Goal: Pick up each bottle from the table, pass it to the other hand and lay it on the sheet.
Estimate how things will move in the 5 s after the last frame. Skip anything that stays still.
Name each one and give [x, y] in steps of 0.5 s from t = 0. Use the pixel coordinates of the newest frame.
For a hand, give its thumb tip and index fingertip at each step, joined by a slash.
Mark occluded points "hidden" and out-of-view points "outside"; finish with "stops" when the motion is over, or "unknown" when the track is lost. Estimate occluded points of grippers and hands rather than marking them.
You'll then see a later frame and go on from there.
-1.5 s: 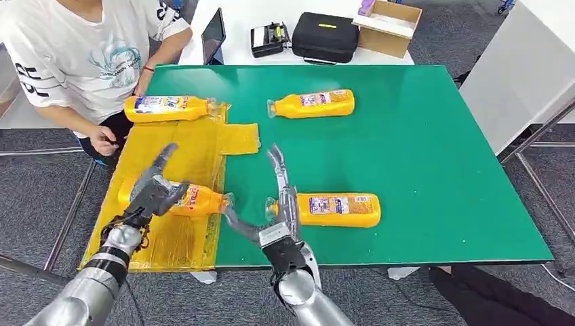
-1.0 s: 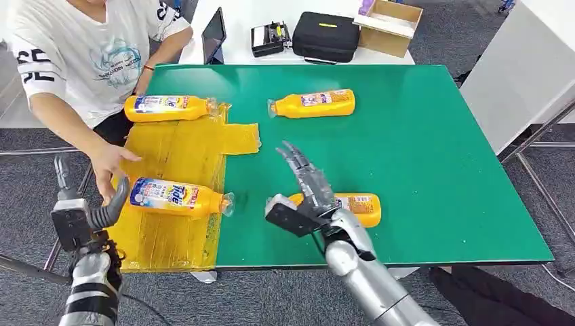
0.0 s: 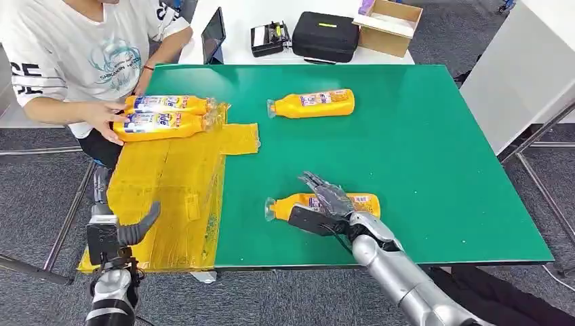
orange detergent bottle: [327, 210] [328, 208] [328, 207] [329, 205] [329, 205] [329, 205] [328, 208] [325, 213] [299, 180] [335, 140] [358, 150]
left robot hand: [157, 204]/[101, 168] [162, 204]/[108, 168] [167, 204]/[116, 168] [172, 204]/[123, 168] [175, 202]/[126, 167] [178, 200]/[129, 166] [181, 199]/[133, 165] [185, 198]/[138, 164] [183, 204]/[135, 170] [185, 205]/[140, 172] [204, 211]/[171, 167]
right robot hand: [297, 210]/[299, 177] [309, 214]/[305, 177] [320, 219]/[310, 177] [331, 223]/[315, 177] [339, 227]/[321, 182] [347, 230]/[326, 186] [351, 234]/[329, 190] [349, 237]/[328, 195] [316, 212]/[318, 170] [322, 180]/[361, 141] [333, 188]/[380, 157]
human hand (person's right) on the left: [126, 106]/[128, 120] [125, 121]/[125, 138] [125, 136]/[121, 157] [125, 149]/[118, 172] [124, 149]/[117, 172] [124, 149]/[116, 173] [124, 149]/[115, 173] [124, 149]/[115, 174] [124, 148]/[114, 172] [122, 133]/[118, 157] [224, 90]/[234, 96]

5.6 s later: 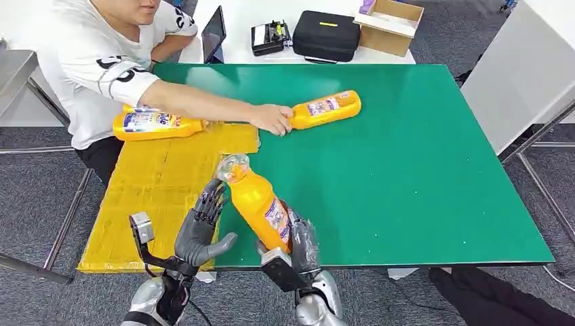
orange detergent bottle: [259, 205] [234, 220] [218, 229] [212, 232] [207, 222] [201, 204] [192, 184] [183, 164] [175, 164] [169, 177] [171, 187]
orange detergent bottle: [320, 111] [331, 179] [332, 211] stops
left robot hand: [234, 236]/[217, 179] [236, 244]/[225, 184] [233, 245]/[222, 187] [228, 243]/[218, 196] [221, 231]/[211, 190] [213, 210]/[201, 171] [207, 193]/[193, 154] [201, 178]/[184, 137] [198, 178]/[187, 139] [197, 189]/[196, 153] [194, 204]/[200, 164]
right robot hand: [259, 243]/[281, 201] [246, 258]/[256, 213] [233, 266]/[239, 218] [226, 268]/[229, 217] [225, 254]/[235, 200] [226, 230]/[253, 174] [257, 214]/[284, 154] [295, 201]/[320, 136] [301, 192]/[335, 126] [286, 189]/[334, 124] [268, 192]/[318, 130]
human hand (person's right) on the left: [293, 112]/[291, 129] [293, 176]/[297, 195] [290, 205]/[295, 226] [286, 182]/[296, 190] [232, 150]/[241, 153] [143, 124]/[147, 136] [125, 129]/[125, 144] [125, 141]/[121, 157] [124, 146]/[118, 164] stops

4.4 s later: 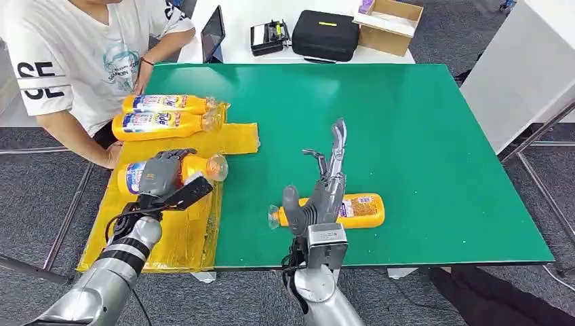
orange detergent bottle: [169, 175] [170, 185] [172, 195] [175, 202] [179, 202] [180, 202] [180, 202] [180, 202] [172, 187] [162, 168] [154, 153]
left robot hand: [198, 186]/[195, 151] [195, 201]/[199, 162] [192, 216]/[203, 172] [193, 225]/[203, 176] [199, 224]/[205, 176] [194, 202]/[189, 164] [172, 192]/[142, 160] [143, 196]/[84, 169] [147, 198]/[87, 170] [159, 199]/[106, 169] [169, 202]/[121, 170]
right robot hand: [289, 188]/[337, 123] [271, 191]/[321, 129] [253, 194]/[306, 134] [242, 197]/[294, 139] [238, 201]/[290, 143] [233, 203]/[284, 146] [251, 193]/[286, 145] [283, 178]/[293, 142] [294, 185]/[296, 152] [299, 198]/[298, 164] [304, 207]/[302, 171]
human hand (person's right) on the left: [123, 146]/[117, 166] [123, 147]/[117, 167] [124, 148]/[117, 168] [124, 149]/[118, 168] [125, 149]/[119, 168] [125, 148]/[119, 167] [125, 122]/[122, 140] [124, 82]/[127, 96] [135, 62]/[141, 73] [149, 47]/[158, 54] [162, 36]/[174, 40]

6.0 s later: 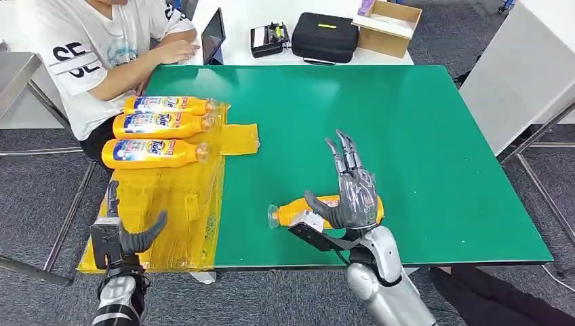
orange detergent bottle: [329, 212] [329, 212] [329, 212] [329, 212] [329, 212] [324, 208] [323, 205] [323, 204] [334, 204] [337, 206] [287, 150]
left robot hand: [164, 212]/[115, 181] [164, 212]/[114, 181] [162, 213]/[113, 183] [162, 211]/[114, 181] [167, 207]/[121, 176] [179, 203]/[136, 170] [185, 202]/[143, 169] [187, 202]/[146, 169] [189, 200]/[148, 168] [190, 200]/[149, 169] [182, 210]/[140, 179]
right robot hand: [307, 193]/[327, 139] [308, 193]/[329, 138] [313, 204]/[326, 157] [335, 216]/[338, 177] [345, 213]/[343, 179] [336, 221]/[327, 176] [332, 223]/[320, 175] [337, 222]/[324, 177] [350, 219]/[335, 185] [354, 220]/[337, 188] [303, 183]/[318, 142]
human hand (person's right) on the left: [187, 42]/[199, 48] [189, 43]/[204, 45] [195, 41]/[210, 40] [194, 41]/[208, 45] [192, 45]/[206, 52] [192, 46]/[206, 52] [190, 47]/[203, 53] stops

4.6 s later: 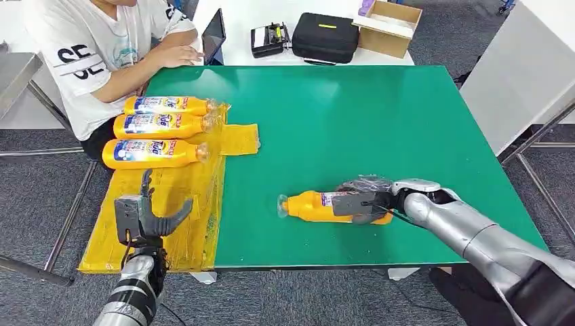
orange detergent bottle: [337, 206] [300, 145] [340, 135] [280, 177] [235, 204] [225, 212] [215, 220] [208, 225] [207, 224] [207, 223] [144, 176]
left robot hand: [190, 200]/[149, 169] [183, 209]/[141, 178] [191, 206]/[155, 172] [210, 211]/[191, 169] [219, 217]/[202, 176] [220, 224]/[207, 177] [220, 232]/[213, 178] [221, 236]/[217, 181] [222, 235]/[217, 188] [223, 233]/[217, 195] [171, 181]/[134, 159]
right robot hand: [354, 221]/[337, 188] [311, 179]/[330, 140] [334, 174]/[368, 138] [284, 213]/[307, 171] [246, 240]/[262, 196] [238, 247]/[251, 203] [229, 255]/[240, 210] [224, 260]/[232, 214] [221, 261]/[232, 213] [218, 262]/[231, 213] [262, 222]/[285, 166]
human hand (person's right) on the left: [190, 49]/[204, 56] [183, 49]/[195, 55] [150, 58]/[159, 65] [135, 72]/[140, 79] [141, 55]/[147, 64] [153, 51]/[161, 59] [165, 47]/[176, 54] [170, 43]/[181, 50] [165, 40]/[174, 47] [159, 38]/[166, 44] [159, 38]/[166, 44]

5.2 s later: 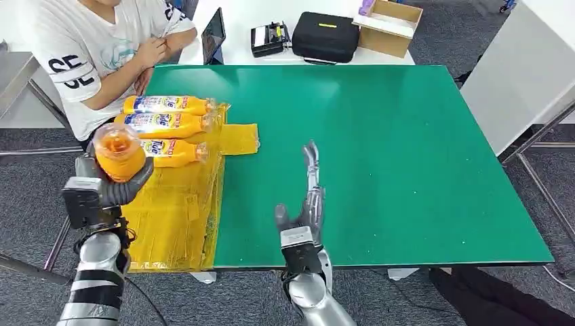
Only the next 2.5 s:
orange detergent bottle: [119, 158] [145, 186] [154, 205] [157, 206] [159, 208] [161, 210]
left robot hand: [151, 159]/[101, 144] [165, 199]/[173, 162] [171, 220]/[183, 185] [172, 223]/[185, 187] [171, 227]/[184, 188] [170, 232]/[182, 189]
right robot hand: [279, 206]/[307, 147] [319, 201]/[344, 139] [300, 197]/[340, 139] [274, 194]/[329, 141] [265, 195]/[318, 143] [257, 197]/[307, 145]
human hand (person's right) on the left: [159, 38]/[166, 44] [157, 37]/[164, 44] [166, 41]/[176, 47] [181, 47]/[196, 53] [186, 48]/[199, 55] [190, 50]/[203, 57]

